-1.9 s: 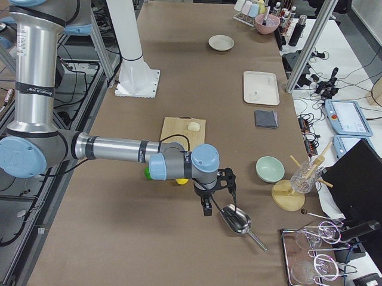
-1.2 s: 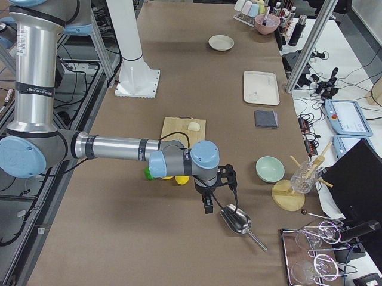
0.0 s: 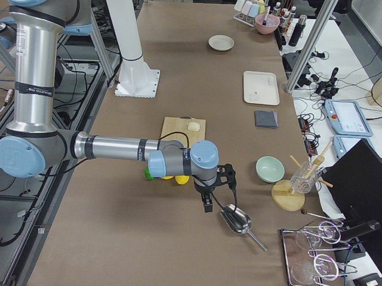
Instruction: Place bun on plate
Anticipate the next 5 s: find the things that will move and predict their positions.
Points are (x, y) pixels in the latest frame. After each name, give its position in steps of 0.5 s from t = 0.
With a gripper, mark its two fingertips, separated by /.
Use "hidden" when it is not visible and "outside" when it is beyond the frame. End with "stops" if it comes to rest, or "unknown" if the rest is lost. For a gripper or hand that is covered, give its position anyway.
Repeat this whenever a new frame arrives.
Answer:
round cream plate: (221, 43) (221, 43) (221, 43) (221, 43) (221, 43) (221, 43) (221, 43) (221, 43) (222, 44) (223, 44) (220, 54)
robot's left gripper: outside outside outside outside outside/(199, 0) (211, 8)/(208, 11) (220, 26)/(217, 30) (220, 33)/(217, 36) (217, 37)/(217, 39) (219, 38)/(219, 39) (222, 43)/(222, 43)
robot's right gripper: (204, 188)/(207, 208) (200, 185)/(203, 206) (199, 183)/(203, 203) (195, 183)/(200, 203) (195, 183)/(200, 203) (195, 180)/(200, 200) (194, 178)/(199, 198) (193, 177)/(198, 197) (193, 177)/(198, 197) (196, 174)/(201, 193) (202, 149)/(203, 168)

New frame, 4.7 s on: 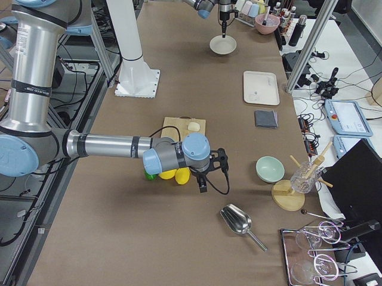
round cream plate: (223, 45) (218, 60) (213, 74) (210, 83) (210, 84) stops
pale bun: (194, 126) (194, 126) (194, 126) (194, 126) (194, 126) (194, 126) (195, 122) (201, 107) (206, 91) (209, 83) (208, 85)
robot's left gripper: (222, 38)/(222, 38) (219, 51)/(219, 51) (209, 70)/(209, 70) (206, 76)/(206, 76) (206, 76)/(206, 77) (206, 76)/(206, 77) (205, 74)/(206, 77) (205, 69)/(206, 73) (199, 53)/(200, 57) (199, 43)/(199, 48) (200, 43)/(199, 47)
robot's right gripper: (199, 166)/(203, 186) (200, 140)/(200, 157) (195, 124)/(196, 138) (194, 117)/(194, 130) (195, 121)/(194, 134) (196, 121)/(195, 133) (195, 125)/(194, 130) (199, 117)/(199, 119) (209, 93)/(209, 96) (210, 83)/(210, 86) (208, 83)/(208, 87)

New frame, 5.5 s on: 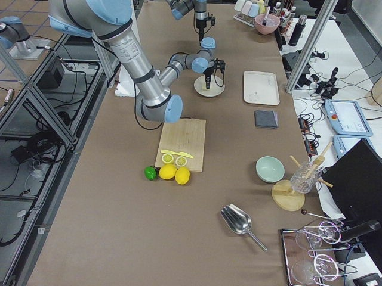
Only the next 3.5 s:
robot's left gripper: (200, 43)/(199, 47) (200, 43)/(200, 48) (201, 42)/(200, 46) (205, 29)/(203, 33) (208, 8)/(205, 12) outside/(204, 2) outside outside
robot's right gripper: (208, 85)/(208, 89) (208, 82)/(208, 90) (214, 79)/(214, 89) (222, 98)/(224, 112) (220, 145)/(224, 162) (206, 181)/(210, 201) (202, 187)/(206, 208) (201, 189)/(204, 210)

